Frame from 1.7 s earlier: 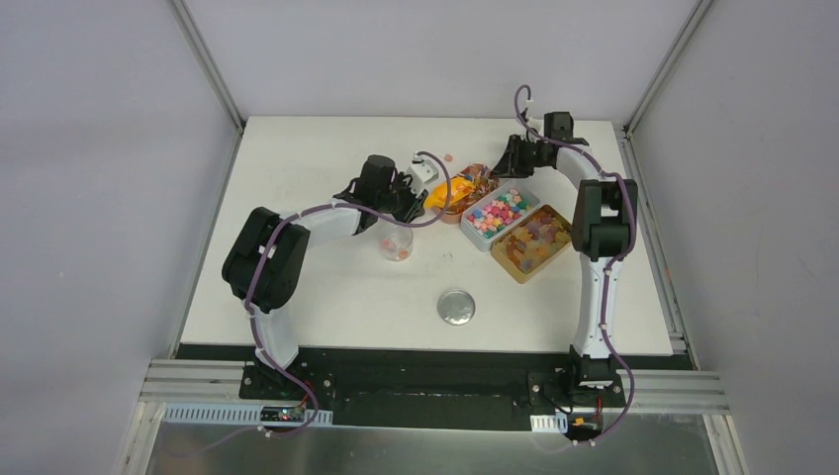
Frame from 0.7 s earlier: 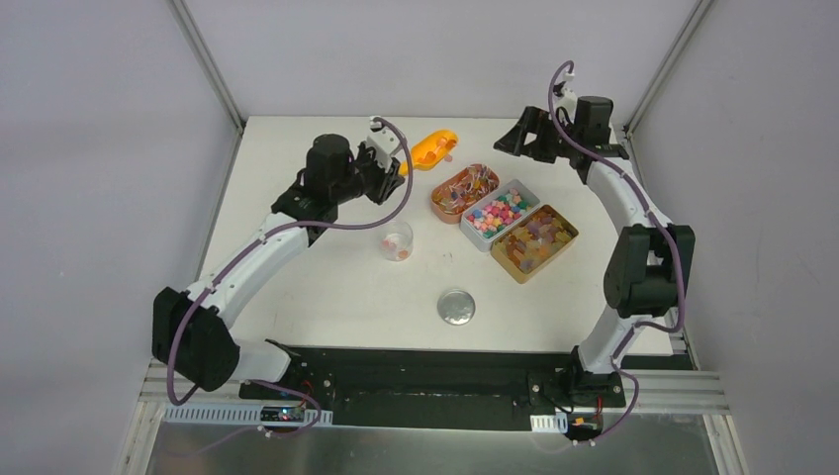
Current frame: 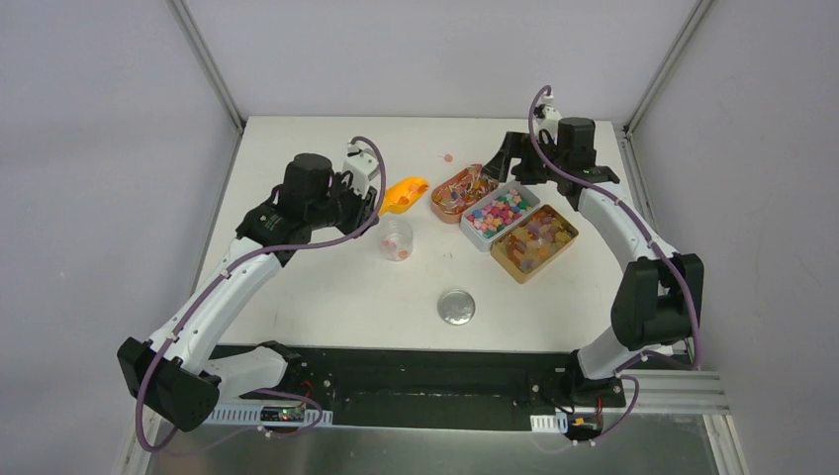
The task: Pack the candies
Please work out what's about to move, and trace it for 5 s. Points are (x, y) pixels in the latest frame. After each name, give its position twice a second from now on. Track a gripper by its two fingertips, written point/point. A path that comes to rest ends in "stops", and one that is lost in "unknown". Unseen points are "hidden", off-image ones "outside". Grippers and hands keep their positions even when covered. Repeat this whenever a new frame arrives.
orange plastic scoop: (396, 199) (385, 215) (375, 231) (366, 239) (377, 221) (388, 204) (399, 186) (425, 171) (435, 164) stops
robot's left gripper: (372, 211)/(379, 217) (364, 230)/(370, 235) (356, 239)/(363, 243) (349, 242)/(357, 246) (345, 242)/(352, 247) (351, 227)/(358, 232) (381, 189)/(387, 195) (405, 176)/(410, 182) (410, 174)/(415, 180) (415, 174)/(420, 181) (423, 170)/(428, 176)
robot's right gripper: (483, 170)/(511, 171) (486, 167)/(514, 165) (487, 169)/(516, 167) (487, 169)/(516, 166) (491, 168)/(521, 167) (481, 168)/(503, 169) (456, 164)/(456, 164) (432, 184)/(432, 184) (441, 178)/(441, 178) (448, 163)/(448, 163) (454, 169)/(454, 169)

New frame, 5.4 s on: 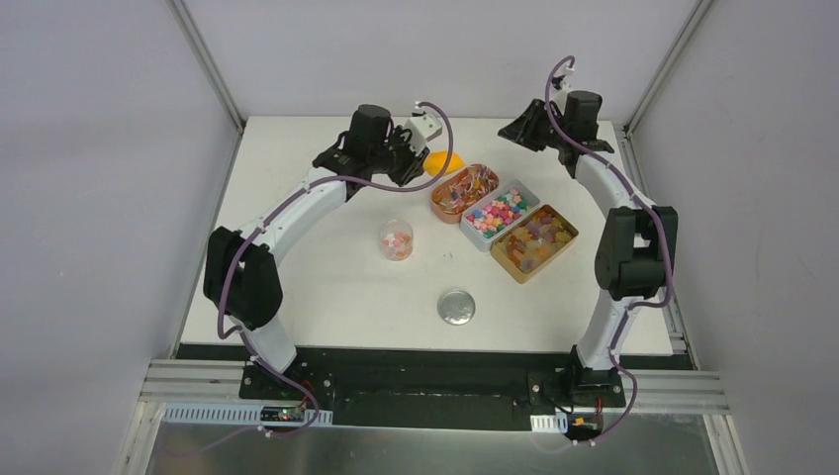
orange plastic scoop: (435, 164) (434, 172) (437, 176) (443, 179) (447, 180) stops
robot's left gripper: (419, 163)/(424, 169) (420, 170)/(424, 177) (425, 173)/(428, 180) (431, 174)/(434, 182) (437, 175)/(439, 182) stops
robot's right gripper: (499, 133)/(504, 135) (498, 153)/(506, 154) (502, 154)/(508, 155) (502, 163)/(507, 164) (500, 170)/(504, 170) stops

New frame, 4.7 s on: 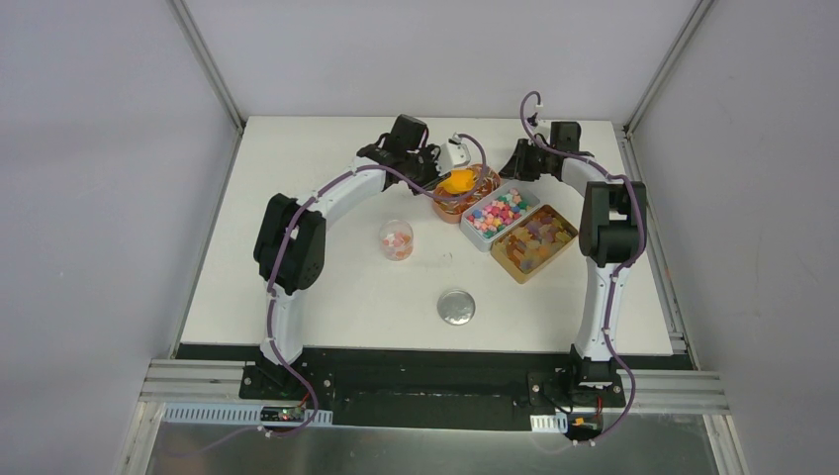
orange plastic scoop: (452, 182) (452, 184) (452, 186) (452, 186) (453, 188) (454, 189) (450, 192) (452, 188) (446, 175) (426, 171) (386, 204)
robot's left gripper: (435, 179)/(437, 186) (435, 181)/(437, 188) (435, 185)/(438, 192) (436, 185)/(438, 192) (435, 188)/(437, 195) (433, 190)/(436, 197) (429, 195)/(431, 201) (425, 192)/(428, 199) (418, 179)/(421, 186) (393, 179)/(398, 186) (361, 209)/(366, 217)
robot's right gripper: (499, 175)/(501, 176) (498, 175)/(501, 176) (499, 175)/(501, 176) (498, 175)/(501, 176) (499, 175)/(501, 176) (500, 175)/(503, 175) (502, 173)/(505, 173) (503, 166)/(507, 168) (500, 161)/(515, 166) (487, 160)/(511, 165) (482, 165)/(507, 165)

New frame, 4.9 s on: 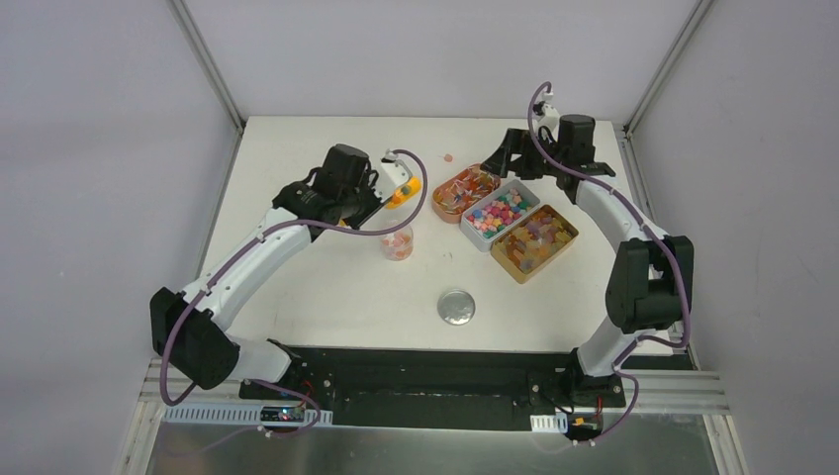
orange plastic scoop: (388, 201) (375, 228) (376, 241) (389, 237) (402, 220) (415, 184) (424, 182) (423, 187) (418, 186) (424, 189) (434, 186)
robot's left gripper: (363, 205)/(369, 213) (352, 235)/(357, 242) (355, 238)/(359, 246) (355, 236)/(358, 244) (362, 222)/(366, 230) (387, 188)/(393, 195) (402, 193)/(408, 200) (410, 182)/(416, 188) (411, 172)/(417, 179) (423, 176)/(427, 183) (431, 174)/(434, 181)
robot's right gripper: (482, 166)/(506, 167) (483, 169)/(507, 169) (483, 168)/(508, 167) (485, 167)/(510, 166) (489, 165)/(514, 167) (452, 169)/(458, 169) (437, 168)/(439, 168) (439, 185)/(443, 186) (462, 170)/(477, 172) (495, 148)/(518, 153) (495, 154)/(516, 160)

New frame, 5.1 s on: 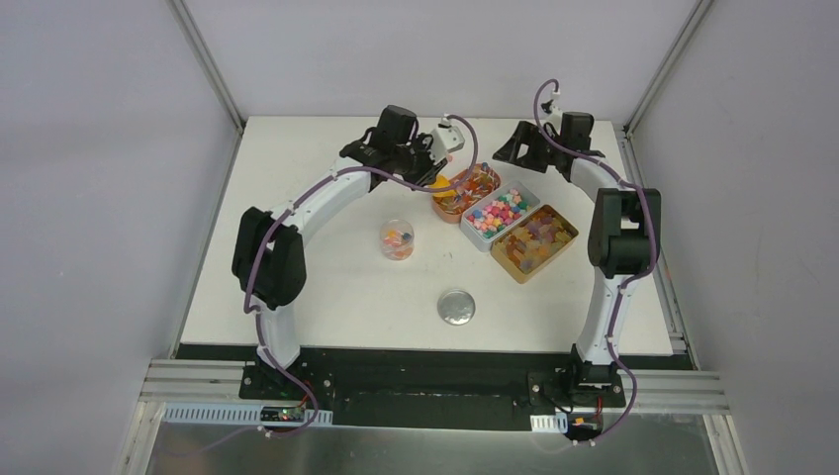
robot's left gripper: (433, 172)/(436, 179) (438, 177)/(441, 184) (438, 183)/(441, 190) (435, 187)/(438, 194) (436, 186)/(438, 193) (436, 187)/(439, 194) (434, 190)/(437, 197) (431, 191)/(435, 197) (427, 196)/(431, 203) (425, 194)/(428, 200) (416, 184)/(419, 191)

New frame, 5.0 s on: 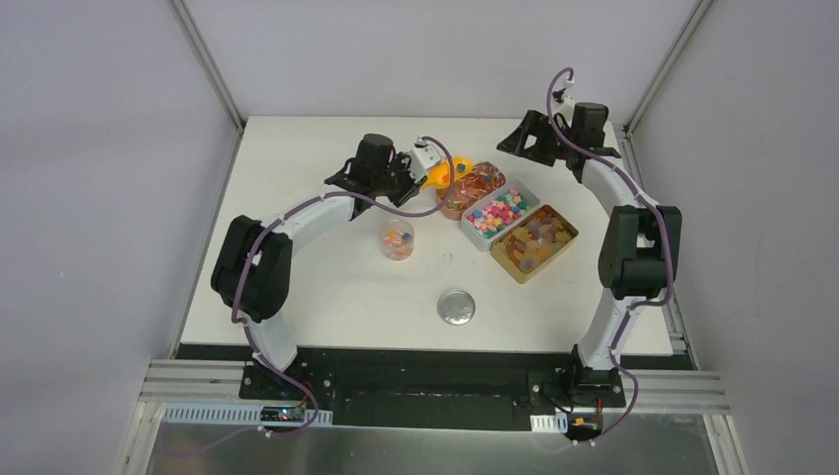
orange plastic scoop: (443, 175) (417, 189) (390, 203) (371, 225) (365, 240) (367, 241) (372, 234) (408, 207) (428, 207) (436, 206) (445, 206)
robot's left gripper: (415, 183)/(419, 189) (391, 170)/(396, 177) (363, 201)/(369, 208) (349, 231)/(355, 238) (346, 241)/(350, 248) (349, 237)/(352, 245) (348, 233)/(352, 242) (372, 214)/(376, 223) (397, 209)/(401, 218) (422, 200)/(427, 209) (433, 200)/(437, 208)
robot's right gripper: (498, 147)/(520, 154) (479, 163)/(505, 165) (484, 166)/(511, 167) (486, 166)/(515, 165) (487, 165)/(516, 164) (493, 164)/(522, 163) (494, 163)/(522, 164) (469, 172)/(475, 174) (442, 197)/(443, 197) (449, 206)/(452, 206) (468, 191)/(494, 192)

